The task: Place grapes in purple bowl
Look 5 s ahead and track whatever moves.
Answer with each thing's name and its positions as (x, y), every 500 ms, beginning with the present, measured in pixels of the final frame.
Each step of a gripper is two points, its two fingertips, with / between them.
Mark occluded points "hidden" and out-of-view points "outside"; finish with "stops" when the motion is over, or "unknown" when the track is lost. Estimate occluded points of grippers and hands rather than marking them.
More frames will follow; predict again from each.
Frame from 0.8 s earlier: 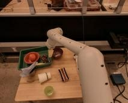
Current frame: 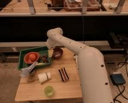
robot's right gripper: (49, 56)/(46, 45) (49, 56)/(46, 46) (49, 56)/(46, 46) (49, 56)/(46, 45) (45, 57)/(41, 47) (46, 59)/(42, 50) (45, 59)/(42, 50) (45, 59)/(42, 50) (44, 59)/(41, 50) (44, 61)/(40, 52) (44, 62)/(41, 53)

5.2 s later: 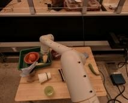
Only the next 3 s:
bunch of dark grapes: (45, 59) (44, 60) (44, 59) (45, 57) (49, 54) (53, 53) (53, 52)
robot's right gripper: (44, 61)/(41, 54) (43, 59)/(42, 56) (42, 54)/(42, 53) (44, 50)/(44, 49) (50, 47)/(49, 46) (53, 47)/(53, 43) (55, 50)/(55, 40)

